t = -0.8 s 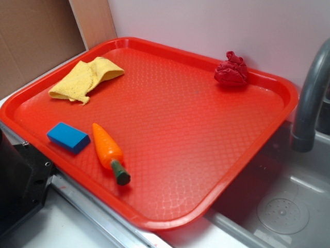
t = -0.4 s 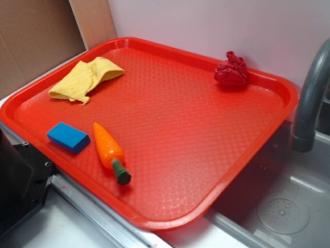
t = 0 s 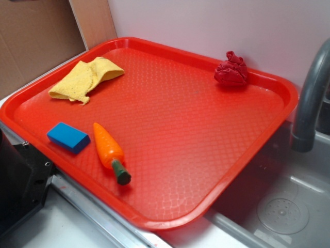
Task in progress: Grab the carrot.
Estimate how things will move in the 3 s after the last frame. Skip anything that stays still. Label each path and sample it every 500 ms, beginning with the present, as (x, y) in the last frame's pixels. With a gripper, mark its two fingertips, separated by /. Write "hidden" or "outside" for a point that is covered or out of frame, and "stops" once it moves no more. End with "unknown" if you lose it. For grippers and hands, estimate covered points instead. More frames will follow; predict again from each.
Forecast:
orange toy carrot: (110, 152) (110, 152) (110, 152) (110, 152) (114, 154) (107, 132) (86, 84)
robot's right gripper: outside/(31, 1) (17, 49)/(71, 30) (63, 111)/(113, 88) (87, 148)/(132, 128) (105, 163)/(147, 145) (113, 162)/(143, 150) (92, 98)/(124, 87)

